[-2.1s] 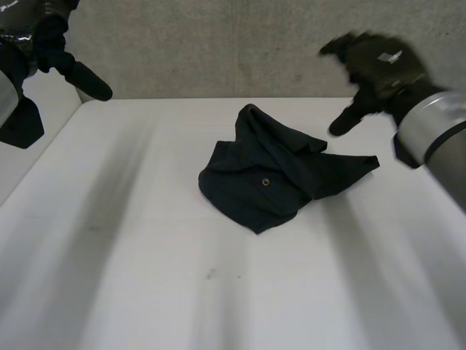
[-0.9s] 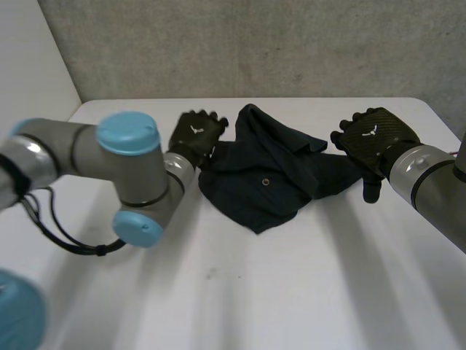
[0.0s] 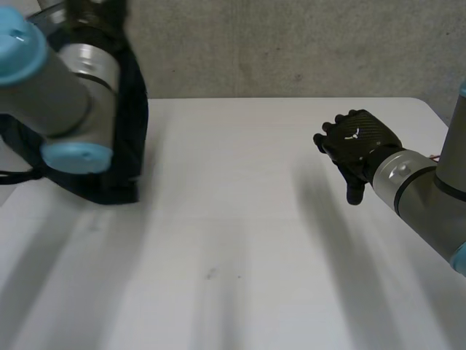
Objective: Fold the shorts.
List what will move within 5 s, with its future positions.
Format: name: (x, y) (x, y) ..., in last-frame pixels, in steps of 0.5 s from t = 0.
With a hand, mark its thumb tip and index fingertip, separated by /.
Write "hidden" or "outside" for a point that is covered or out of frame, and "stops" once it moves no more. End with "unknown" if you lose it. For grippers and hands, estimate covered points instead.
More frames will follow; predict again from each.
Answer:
dark shorts: (82, 117) (222, 184) (222, 186) (220, 187) (227, 191) (237, 197) (243, 205) (235, 193) (216, 169) (215, 163) (205, 159)
left robot hand: (120, 36)/(125, 6) (287, 239)/(323, 182) (171, 212)/(183, 172) (151, 205)/(164, 180) (148, 209)/(160, 176) (144, 214)/(153, 168) (148, 185)/(157, 154) (154, 142)/(164, 118) (160, 89)/(173, 67) (149, 74)/(163, 59) (142, 62)/(156, 50)
right robot hand: (354, 202)/(317, 139) (370, 182)/(339, 117) (320, 228)/(293, 172) (307, 232)/(286, 198) (312, 222)/(295, 186) (320, 211)/(306, 166) (315, 199)/(293, 153) (296, 197)/(276, 159) (267, 203)/(258, 177) (288, 168)/(275, 134) (293, 199)/(275, 152)

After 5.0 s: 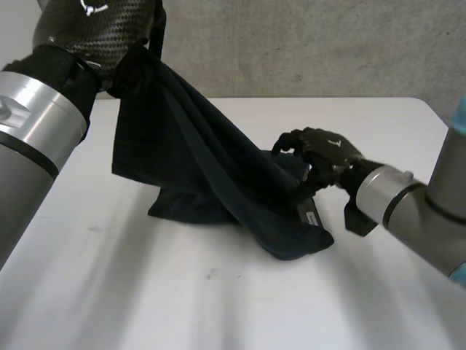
dark shorts: (205, 159) (201, 161) (232, 187) (276, 217) (276, 217) (273, 208) (263, 172) (255, 219) (256, 222) (253, 203) (251, 26)
left robot hand: (142, 62)/(156, 50) (155, 66)/(170, 56) (163, 123)/(175, 111) (172, 193)/(180, 175) (167, 192)/(175, 174) (160, 177)/(169, 159) (129, 107)/(141, 88) (146, 167)/(155, 150) (151, 178)/(159, 161) (157, 162)/(166, 145) outside
right robot hand: (293, 199)/(275, 152) (288, 194)/(273, 163) (310, 178)/(289, 147) (322, 178)/(297, 142) (309, 219)/(294, 192) (316, 202)/(302, 179) (356, 147)/(336, 126) (341, 192)/(321, 173) (351, 198)/(323, 162) (340, 168)/(328, 152) (351, 18)/(339, 0)

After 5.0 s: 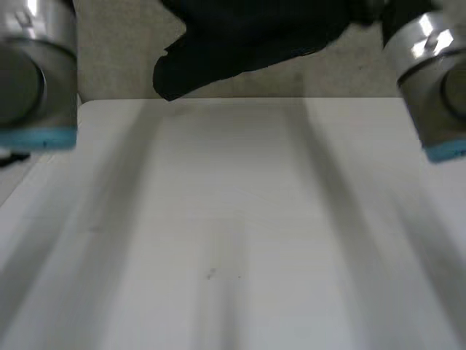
dark shorts: (251, 26) (237, 168) (240, 226) (237, 246) (236, 246) (234, 245) (234, 238) (238, 226) (246, 201) (258, 168) (257, 176)
left robot hand: outside (143, 213)/(152, 194) (136, 303)/(154, 277) (154, 237)/(175, 184) (166, 178)/(180, 151) (150, 187)/(162, 158) (146, 203)/(160, 157) (155, 238)/(170, 202) (171, 219)/(184, 191) (190, 141)/(200, 106) (180, 161)/(188, 95)
right robot hand: (351, 18)/(339, 0) (306, 217)/(290, 197) (342, 284)/(319, 261) (351, 297)/(325, 273) (347, 290)/(321, 265) (345, 284)/(318, 258) (341, 269)/(316, 243) (338, 244)/(319, 219) (335, 202)/(321, 177) (336, 149)/(323, 121) (347, 172)/(329, 129)

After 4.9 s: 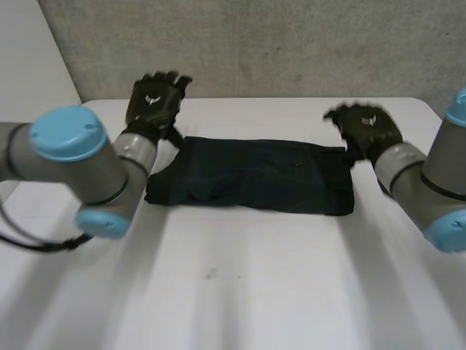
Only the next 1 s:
dark shorts: (256, 176) (261, 175) (280, 184)
left robot hand: (181, 145)/(189, 79) (175, 223)/(183, 158) (158, 181)/(163, 106)
right robot hand: (347, 163)/(325, 117) (347, 204)/(341, 179) (334, 165)/(310, 140)

